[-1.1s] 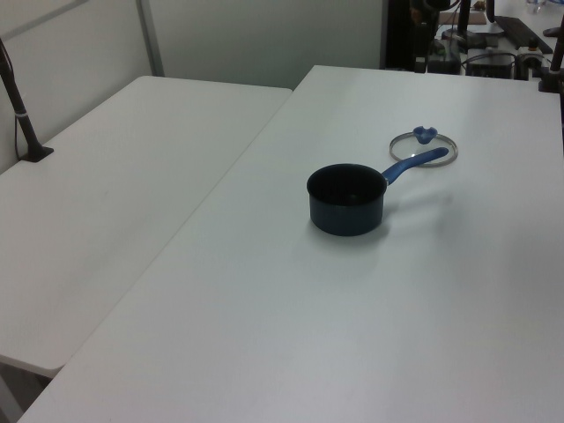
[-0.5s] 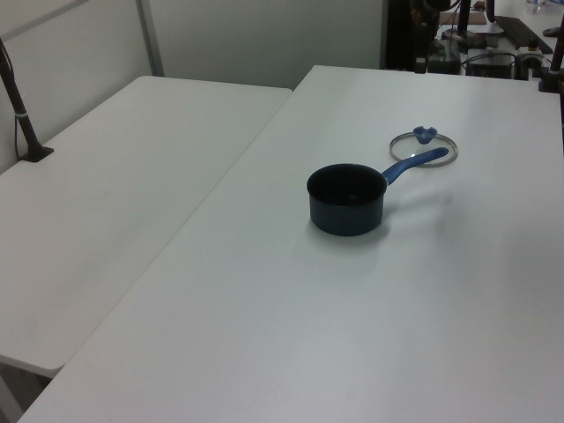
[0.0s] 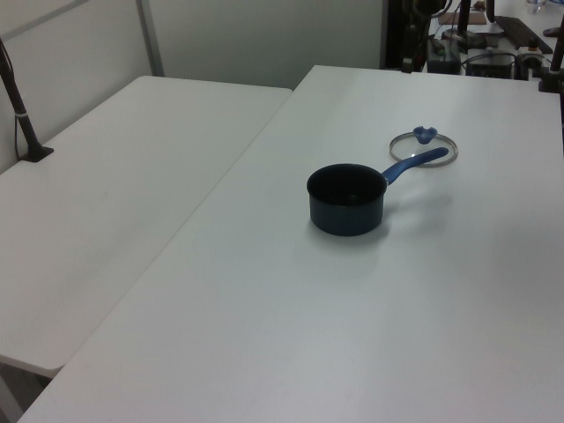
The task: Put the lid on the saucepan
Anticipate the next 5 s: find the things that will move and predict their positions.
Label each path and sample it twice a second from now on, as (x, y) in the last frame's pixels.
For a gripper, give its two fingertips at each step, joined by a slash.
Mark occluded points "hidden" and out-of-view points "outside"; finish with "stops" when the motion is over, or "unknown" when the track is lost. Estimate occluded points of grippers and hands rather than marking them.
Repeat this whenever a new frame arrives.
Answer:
glass lid with blue knob: (424, 148) (424, 148) (424, 148) (424, 148) (422, 140) (412, 127) (379, 120) (358, 157) (347, 176) (346, 182) (350, 185)
gripper: (416, 56)/(406, 74) (405, 108)/(398, 127) (421, 113)/(420, 131) (426, 128)/(426, 145) (425, 134)/(424, 146) (415, 106)/(413, 118) (384, 105)/(379, 118) (361, 143)/(356, 158) (349, 162)/(344, 177) (348, 167)/(343, 183) (353, 160)/(346, 185)

